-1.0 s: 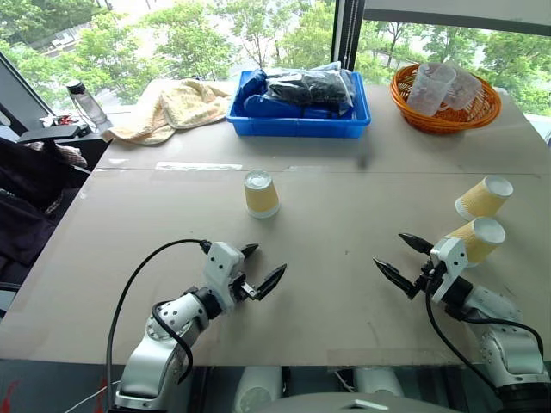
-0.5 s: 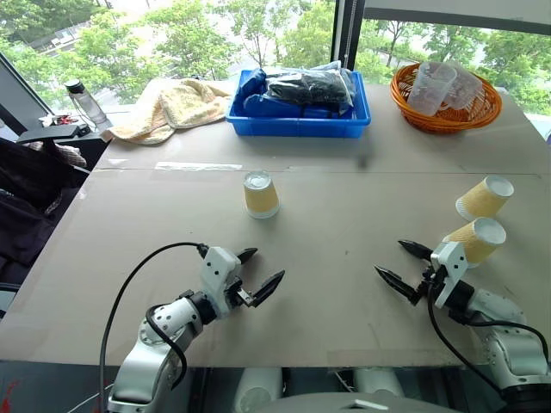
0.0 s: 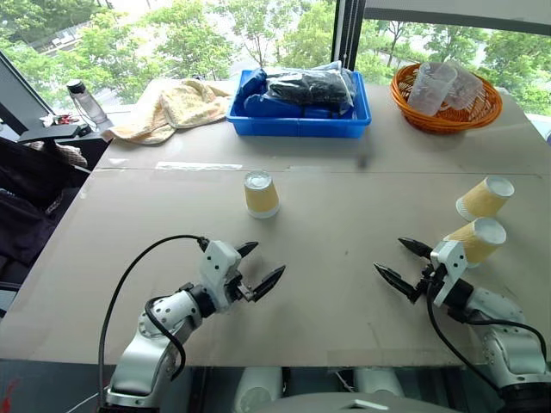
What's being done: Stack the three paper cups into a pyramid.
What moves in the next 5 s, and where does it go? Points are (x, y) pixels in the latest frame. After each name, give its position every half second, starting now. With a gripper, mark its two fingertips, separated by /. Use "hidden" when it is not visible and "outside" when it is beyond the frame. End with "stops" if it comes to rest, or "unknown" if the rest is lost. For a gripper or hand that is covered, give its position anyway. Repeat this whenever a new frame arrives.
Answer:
yellow paper cup: (474, 242) (474, 242) (470, 242) (467, 242) (409, 236) (338, 238) (334, 242) stops
yellow paper cup: (484, 199) (484, 199) (484, 199) (484, 199) (484, 199) (484, 199) (484, 199) (481, 198) (479, 197) (472, 196) (453, 193)
left gripper: (258, 243)/(286, 265) (305, 201)/(322, 245) (308, 206)/(322, 251) (310, 211)/(322, 257) (296, 213)/(306, 259) (276, 216)/(288, 262) (295, 195)/(310, 241) (332, 168)/(349, 212) (335, 167)/(353, 208) (332, 168)/(351, 208) (327, 171)/(345, 210)
right gripper: (398, 238)/(373, 263) (487, 185)/(447, 212) (488, 200)/(450, 218) (489, 215)/(454, 225) (424, 211)/(396, 226) (348, 205)/(327, 234) (406, 184)/(376, 211) (490, 167)/(456, 172) (494, 175)/(476, 169) (488, 174)/(468, 171) (474, 169)/(449, 172)

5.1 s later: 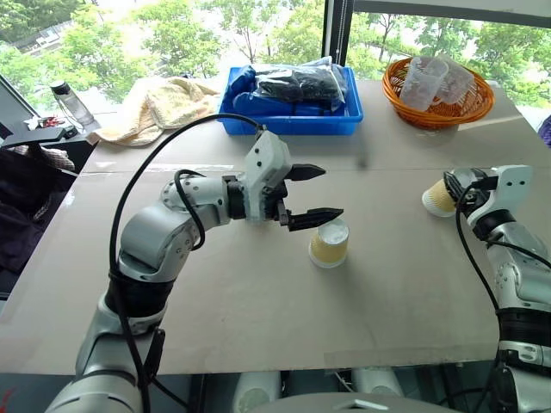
yellow paper cup: (449, 193) (379, 237) (368, 244) (370, 245) (374, 246) stops
yellow paper cup: hidden (261, 194) (261, 194) (261, 194) (261, 194) (263, 193) (266, 191) (302, 199) (344, 212) (371, 218) (370, 217)
left gripper: (326, 171)/(344, 210) (298, 193)/(307, 235) (295, 201)/(305, 246) (272, 188)/(289, 224) (249, 173)/(274, 199) (247, 165)/(276, 185) (253, 170)/(281, 182) (294, 176)/(318, 197) (343, 184)/(363, 216) (375, 183)/(393, 223) (382, 166)/(396, 210)
right gripper: (471, 169)/(445, 172) (380, 206)/(365, 228) (366, 214)/(353, 238) (380, 197)/(364, 230) (393, 180)/(375, 220) (388, 177)/(370, 215) (386, 175)/(367, 213) (403, 184)/(384, 223) (423, 193)/(403, 232) (436, 198)/(414, 237) (436, 198)/(413, 237)

